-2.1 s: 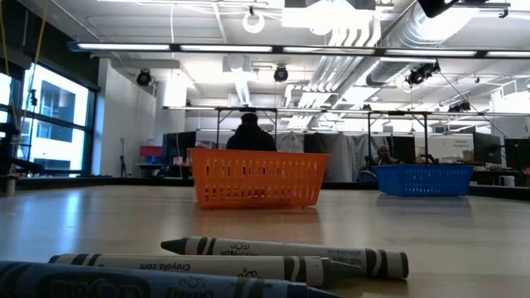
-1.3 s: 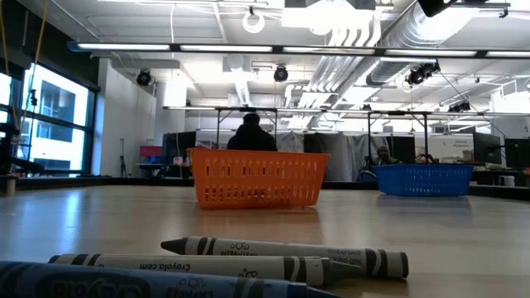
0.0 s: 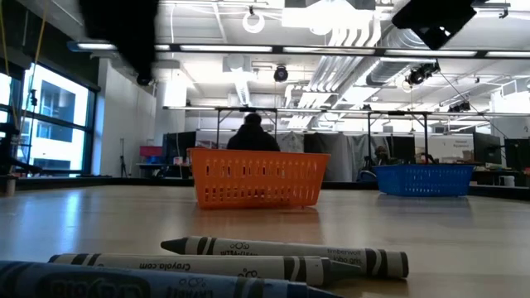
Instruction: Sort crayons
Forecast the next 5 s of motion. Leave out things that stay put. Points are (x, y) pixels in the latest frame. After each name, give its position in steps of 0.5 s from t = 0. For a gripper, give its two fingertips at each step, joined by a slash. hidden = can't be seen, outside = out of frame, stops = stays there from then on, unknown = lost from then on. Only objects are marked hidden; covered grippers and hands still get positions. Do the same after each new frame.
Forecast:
light gray timberwolf crayon: (286, 255) (288, 256) (291, 258) (290, 252) (285, 235) (278, 204) (266, 118) (257, 48) hidden hidden hidden
robot's left gripper: (144, 80)/(146, 65) (207, 177)/(207, 165) (236, 201)/(226, 204) (236, 270)/(226, 287) (238, 274)/(237, 276) (248, 211)/(248, 211) (268, 85)/(268, 85) (244, 50)/(244, 50) outside outside outside
robot's right gripper: outside/(399, 19) outside outside outside outside outside outside outside (375, 1)/(373, 17) outside/(359, 9) outside

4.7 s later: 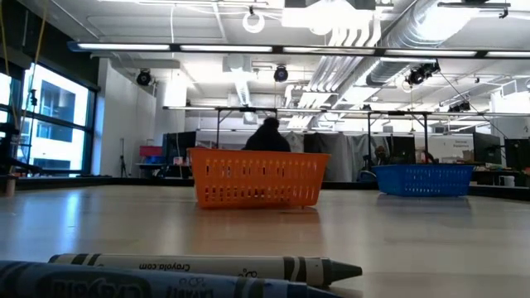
robot's right gripper: outside outside outside outside outside outside outside (397, 90)/(397, 90) (402, 147)/(402, 147) (404, 163)/(407, 163) (424, 156)/(430, 157)

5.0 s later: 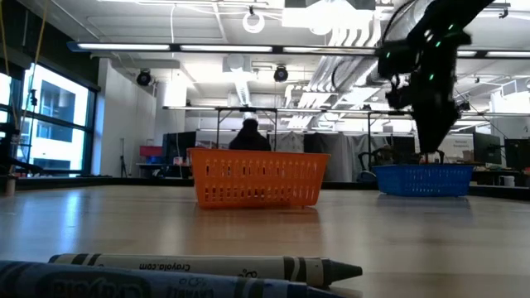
gray crayon: (206, 269) (206, 269) (206, 269) (206, 269) (206, 269) (206, 269) (206, 269) (206, 269) (206, 269) (186, 260) (210, 246)
blue crayon: (156, 286) (156, 286) (156, 286) (156, 286) (156, 286) (156, 286) (156, 286) (156, 286) (156, 286) (146, 290) (139, 293)
robot's left gripper: outside (219, 6)/(235, 4) (211, 21)/(225, 20) outside (297, 12)/outside (226, 192)/(230, 203) (246, 200)/(259, 212) (204, 207)/(205, 223) (188, 240)/(190, 265) (178, 275)/outside (178, 288)/(178, 288)
robot's right gripper: (424, 156)/(430, 157) (417, 40)/(417, 55) (428, 17)/(426, 39) outside outside outside outside outside outside outside outside

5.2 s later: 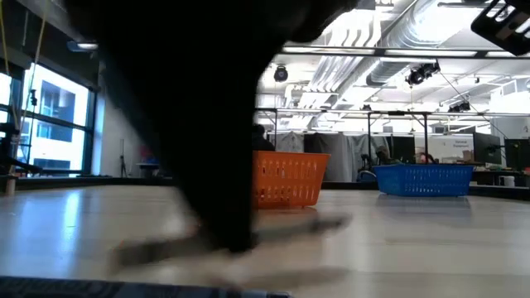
gray crayon: (231, 240) (300, 112) hidden hidden hidden hidden hidden hidden hidden (437, 108) (419, 134)
robot's left gripper: (239, 253)/(239, 253) (323, 155)/(323, 155) outside outside outside outside outside outside outside outside outside
robot's right gripper: outside outside outside outside outside outside outside outside outside (416, 104)/(416, 104) (405, 134)/(405, 134)

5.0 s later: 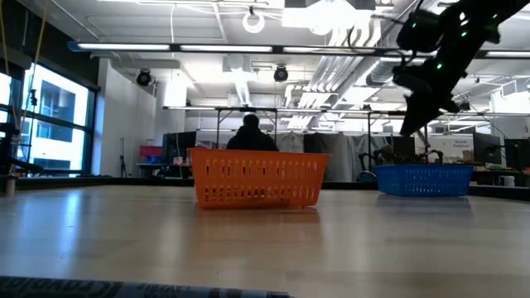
blue crayon: (137, 294) (137, 294) (137, 294) (137, 294) (137, 294) (137, 294) (137, 294) (137, 294) (137, 294) (135, 284) (132, 277)
robot's left gripper: outside outside outside outside outside outside outside (42, 95)/outside (129, 183)/(66, 157) outside outside
robot's right gripper: (405, 134)/(405, 134) (395, 165)/(395, 165) (399, 170)/(403, 170) (389, 145)/(396, 149) (419, 7)/(412, 30) outside outside outside outside outside outside

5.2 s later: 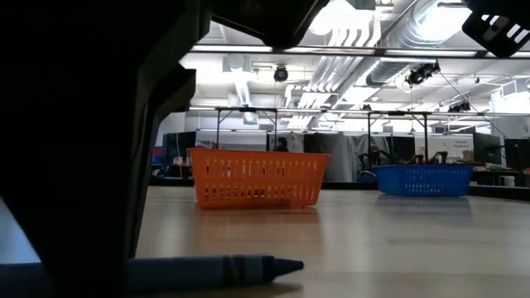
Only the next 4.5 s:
blue crayon: (131, 276) (126, 267) (87, 53) hidden hidden hidden hidden hidden hidden hidden
robot's left gripper: outside (120, 290)/(120, 290) (94, 67)/(94, 66) outside outside outside outside outside outside outside
robot's right gripper: outside/(484, 1) outside/(484, 6) outside/(484, 11) outside/(478, 14) outside/(472, 19) outside/(465, 23) outside/(462, 24) outside/(457, 24) outside outside/(407, 10)

